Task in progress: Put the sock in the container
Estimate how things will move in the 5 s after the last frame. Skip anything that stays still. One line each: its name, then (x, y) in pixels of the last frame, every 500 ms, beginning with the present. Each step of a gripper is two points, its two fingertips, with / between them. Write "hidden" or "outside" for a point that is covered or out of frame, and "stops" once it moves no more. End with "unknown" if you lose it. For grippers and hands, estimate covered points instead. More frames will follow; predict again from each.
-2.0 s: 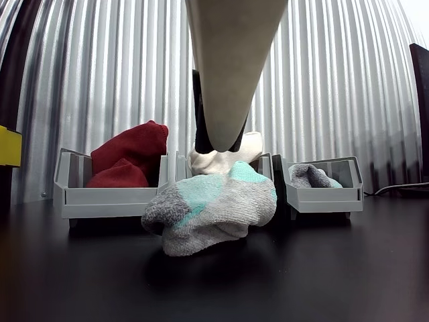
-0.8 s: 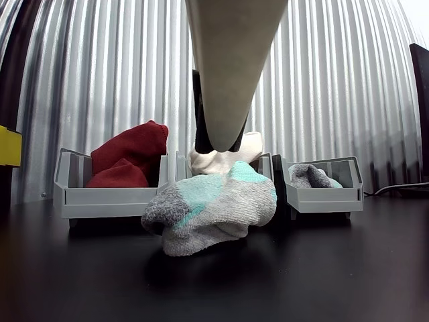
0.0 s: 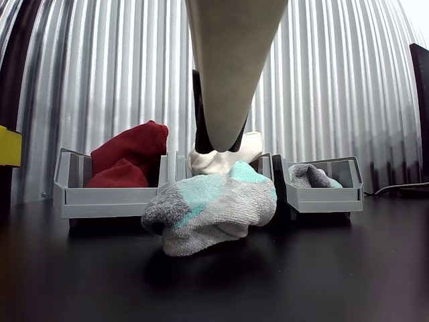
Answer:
gray and teal sock: (210, 207) (210, 207) (210, 207) (207, 207) (194, 207) (191, 207) (199, 207) (206, 207) (206, 208) (208, 213) (210, 199)
white robot gripper: (222, 150)/(216, 152) (222, 150)/(216, 152) (221, 117)/(215, 119) (220, 50)/(215, 52) (219, 113)/(215, 113) (219, 169)/(215, 167) (219, 170)/(214, 161) (219, 171)/(212, 156) (218, 204)/(211, 184) (218, 222)/(212, 202) (218, 204)/(214, 195)

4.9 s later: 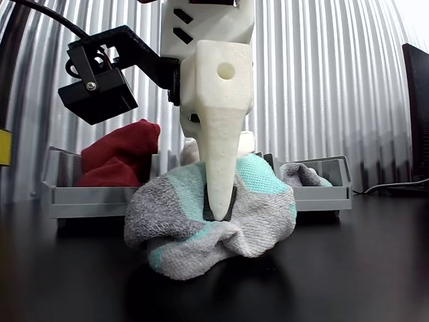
gray and teal sock: (209, 215) (212, 135) (214, 74) (213, 91) (213, 121) (212, 139) (210, 146) (217, 148) (245, 147) (288, 146) (328, 145)
white robot gripper: (219, 220)/(214, 209) (217, 142)/(214, 136) (216, 82)/(214, 79) (214, 97)/(214, 93) (214, 126)/(214, 122) (214, 145)/(213, 140) (214, 144)/(212, 134) (215, 139)/(211, 119) (215, 110)/(212, 93) outside outside

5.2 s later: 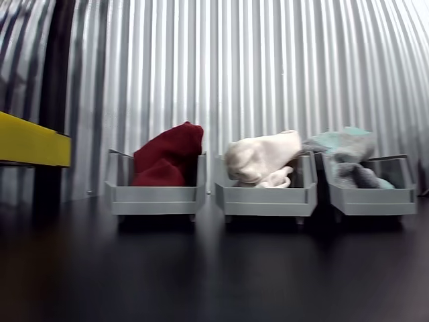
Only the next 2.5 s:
gray and teal sock: (342, 144) (361, 144) (338, 145) (327, 145) (316, 146) (306, 146)

